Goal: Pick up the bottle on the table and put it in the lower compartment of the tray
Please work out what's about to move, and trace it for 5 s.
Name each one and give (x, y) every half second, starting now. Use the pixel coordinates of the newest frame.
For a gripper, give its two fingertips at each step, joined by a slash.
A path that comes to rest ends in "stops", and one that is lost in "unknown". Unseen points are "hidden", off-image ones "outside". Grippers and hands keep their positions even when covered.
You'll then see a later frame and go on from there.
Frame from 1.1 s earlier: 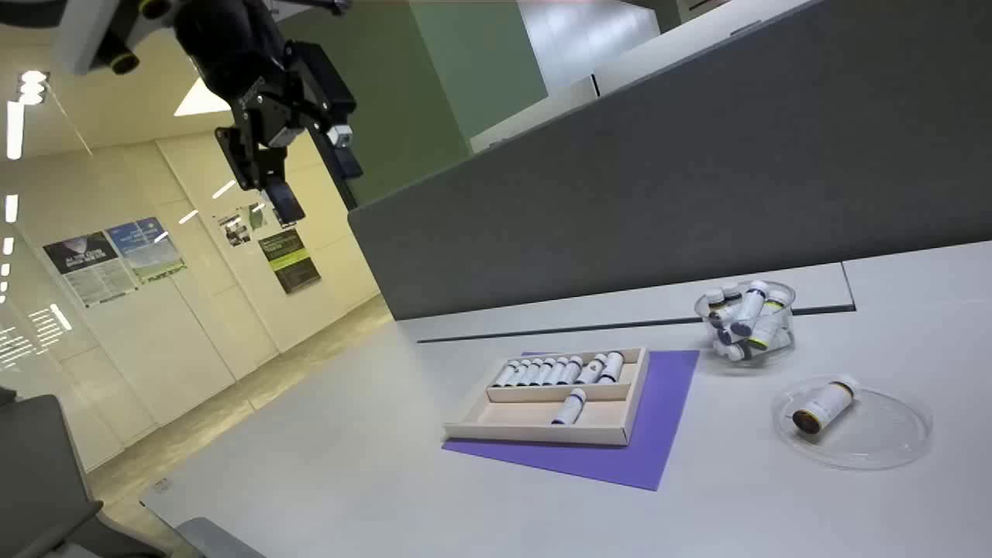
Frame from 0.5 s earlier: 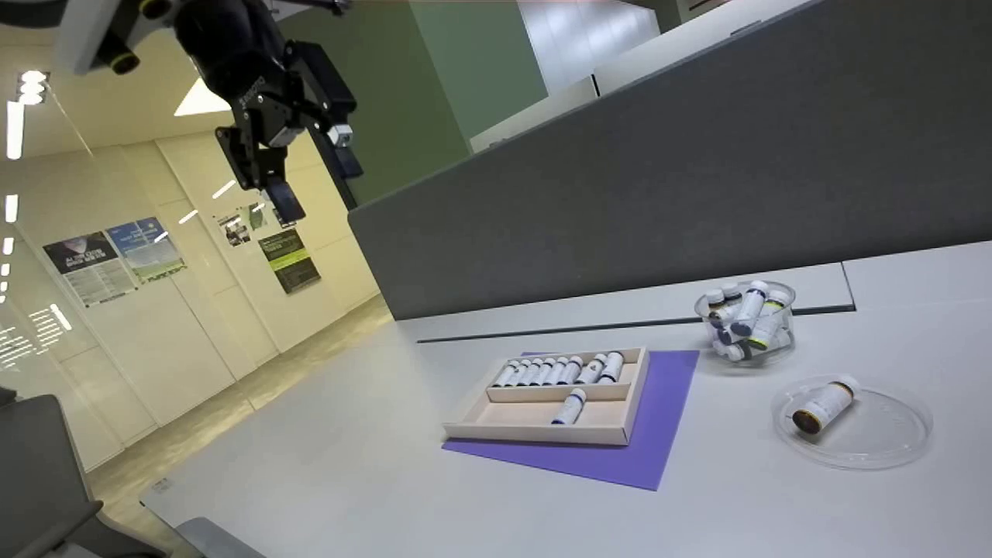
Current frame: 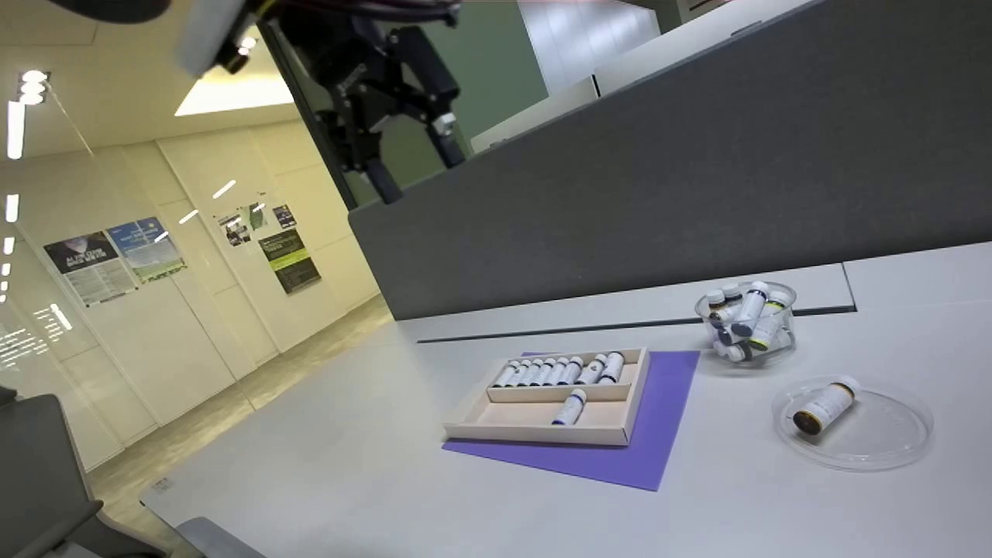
brown bottle with white label: (825, 405) (825, 405) (825, 405) (825, 405) (825, 405) (825, 405) (825, 405) (831, 408) (852, 419) (853, 419) (821, 361)
gripper: (456, 162)/(397, 197) (686, 184)/(602, 210) (780, 188)/(683, 208) (795, 188)/(698, 202) (900, 224)/(795, 224) (906, 324)/(809, 306) (894, 388)/(800, 360) (905, 418)/(809, 386) (887, 430)/(832, 410) (870, 427)/(849, 419) (831, 365)/(811, 360)

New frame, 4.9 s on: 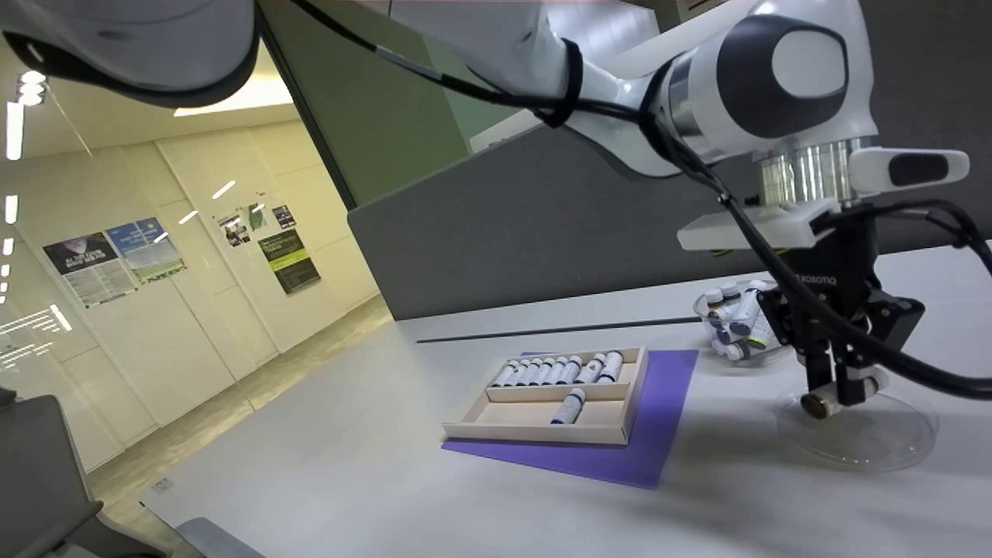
brown bottle with white label: (843, 392) (758, 287) (640, 312) (573, 335) (531, 343) (520, 347) (516, 367) (509, 393) (509, 401) (512, 404) (515, 409)
gripper: (850, 402)/(830, 395) (764, 289)/(747, 287) (647, 315)/(635, 315) (573, 339)/(563, 339) (524, 348)/(514, 349) (526, 351)/(516, 352) (522, 364)/(512, 364) (511, 401)/(501, 400) (513, 404)/(503, 404) (515, 406)/(503, 406) (517, 387)/(479, 387)

